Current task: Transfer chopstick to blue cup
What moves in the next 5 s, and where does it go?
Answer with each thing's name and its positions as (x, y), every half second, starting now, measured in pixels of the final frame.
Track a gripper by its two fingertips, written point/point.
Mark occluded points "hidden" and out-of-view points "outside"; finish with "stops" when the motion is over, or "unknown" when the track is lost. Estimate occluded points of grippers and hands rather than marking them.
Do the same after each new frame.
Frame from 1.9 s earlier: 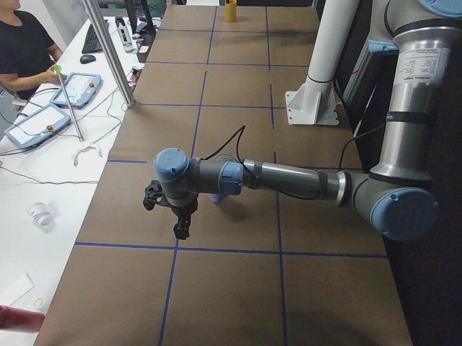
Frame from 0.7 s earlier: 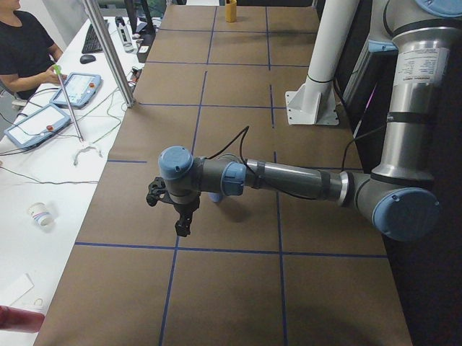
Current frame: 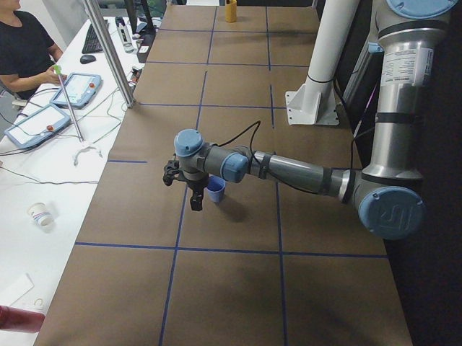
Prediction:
blue cup: (216, 190) (216, 190) (215, 188) (206, 163) (198, 139) (204, 123) (210, 106) (214, 95) stops
robot's left gripper: (200, 209)/(205, 188) (209, 202)/(212, 183) (212, 208)/(216, 190) (205, 188)/(206, 183) (198, 142)/(198, 142) (207, 107)/(207, 106) (209, 96)/(209, 95) (212, 99)/(212, 98) (212, 100)/(213, 99) (212, 101)/(212, 100) (207, 100)/(211, 91)

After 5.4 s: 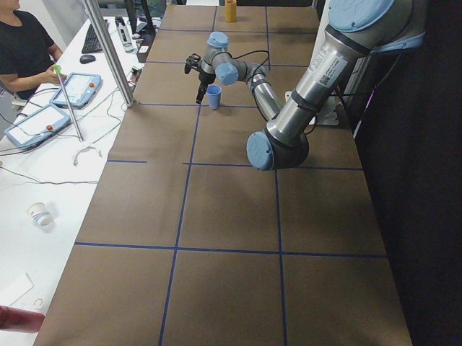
pink chopstick: hidden hidden hidden hidden hidden hidden hidden hidden hidden (201, 22) (199, 42)
robot's left gripper: (198, 103)/(202, 91) (194, 110)/(198, 98) (195, 111)/(198, 99) (196, 112)/(198, 99) (196, 111)/(198, 98) (196, 112)/(198, 99) (196, 112)/(198, 99) (196, 114)/(198, 101) (195, 116)/(197, 102) (192, 119)/(194, 106) (191, 121)/(193, 108)
robot's right gripper: outside outside outside outside outside outside outside outside outside (196, 14)/(196, 13) (199, 40)/(199, 39)

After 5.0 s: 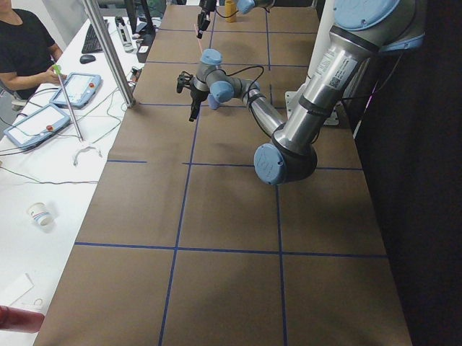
pink chopstick: (199, 42) (207, 51) (213, 59) (214, 64) (211, 76) (207, 84) stops
robot's left gripper: (191, 121)/(193, 108) (191, 122)/(193, 108) (191, 122)/(193, 109) (191, 123)/(193, 110) (189, 131)/(192, 118) (186, 149)/(191, 135) (172, 183)/(182, 166) (174, 221)/(185, 199) (199, 241)/(206, 216) (206, 238)/(211, 213) (207, 241)/(212, 215)
robot's right gripper: (199, 40)/(199, 39) (204, 54)/(204, 53) (208, 64)/(208, 63) (209, 72)/(208, 70) (211, 61)/(208, 55) (206, 26)/(203, 21) (213, 4)/outside (220, 2)/outside (224, 3)/outside (226, 7)/(223, 1) (228, 7)/(225, 2)

